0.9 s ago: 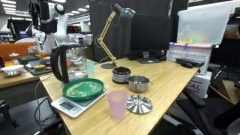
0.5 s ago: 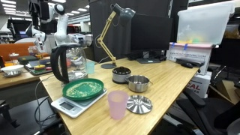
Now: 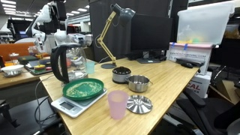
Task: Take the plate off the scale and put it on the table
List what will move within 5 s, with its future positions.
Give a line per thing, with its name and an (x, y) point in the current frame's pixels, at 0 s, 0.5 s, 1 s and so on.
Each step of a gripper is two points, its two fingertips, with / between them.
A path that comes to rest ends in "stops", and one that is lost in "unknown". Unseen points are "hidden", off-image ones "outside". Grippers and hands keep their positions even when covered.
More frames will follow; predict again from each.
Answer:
green plate with crumbs: (83, 90) (83, 90) (83, 90) (83, 90) (83, 90) (83, 90) (83, 90) (84, 89) (84, 89) (85, 89) (88, 87)
black robot gripper: (63, 30)/(62, 29) (76, 42)/(75, 40) (77, 42)/(76, 40) (77, 51)/(76, 48) (85, 66)/(84, 61) (87, 68)/(86, 63) (90, 69)/(89, 64) (92, 80)/(93, 73) (94, 92)/(96, 84) (97, 98)/(99, 89) (99, 96)/(101, 90)

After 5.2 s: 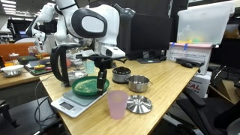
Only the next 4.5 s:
green plate with crumbs: (90, 86) (102, 85) (103, 83) (104, 82) (103, 80) (100, 78) (100, 74) stops
black robot gripper: (100, 95)/(101, 91) (101, 93)/(102, 90) (102, 90)/(103, 88) (103, 87)/(104, 85) (103, 84)/(104, 82) (100, 83)/(100, 81) (101, 78)/(102, 76) (103, 76)/(103, 74) (104, 75)/(104, 71) (105, 73)/(105, 69)

